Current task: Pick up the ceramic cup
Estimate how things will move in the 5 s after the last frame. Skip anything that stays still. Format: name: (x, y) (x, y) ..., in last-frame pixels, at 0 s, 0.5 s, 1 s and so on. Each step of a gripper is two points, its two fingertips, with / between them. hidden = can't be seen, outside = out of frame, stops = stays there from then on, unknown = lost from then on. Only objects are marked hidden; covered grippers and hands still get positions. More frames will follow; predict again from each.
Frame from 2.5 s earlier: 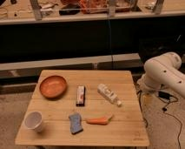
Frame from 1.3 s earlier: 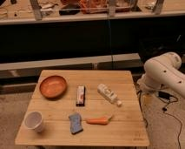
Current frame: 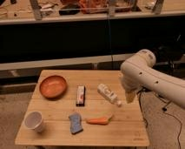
robot's right gripper: (128, 104)/(119, 84) (116, 102)/(106, 83) (105, 100)/(93, 82) (99, 99)/(85, 81) (91, 100)/(76, 83) (86, 100)/(70, 84) (80, 101)/(63, 86) (74, 101)/(55, 87) (67, 101)/(48, 88) (64, 102)/(43, 90) (60, 105)/(38, 95)

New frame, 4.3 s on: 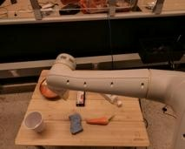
robot's right gripper: (65, 101)/(44, 89) (62, 104)/(40, 93) (59, 106)/(37, 97) (56, 110)/(33, 103) (53, 114)/(29, 109) (51, 117)/(25, 114) (50, 118)/(26, 117) (51, 118)/(27, 118) (52, 118)/(28, 118) (52, 118)/(28, 119) (53, 118)/(29, 119)

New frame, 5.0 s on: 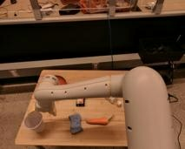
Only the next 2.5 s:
white cup: (34, 122) (34, 121) (35, 121) (35, 120) (36, 116) (36, 109)
robot's right gripper: (53, 118)/(29, 119) (53, 118)/(29, 119) (52, 118)/(30, 120) (51, 119)/(33, 120) (45, 119)/(40, 120) (44, 114)/(42, 114)

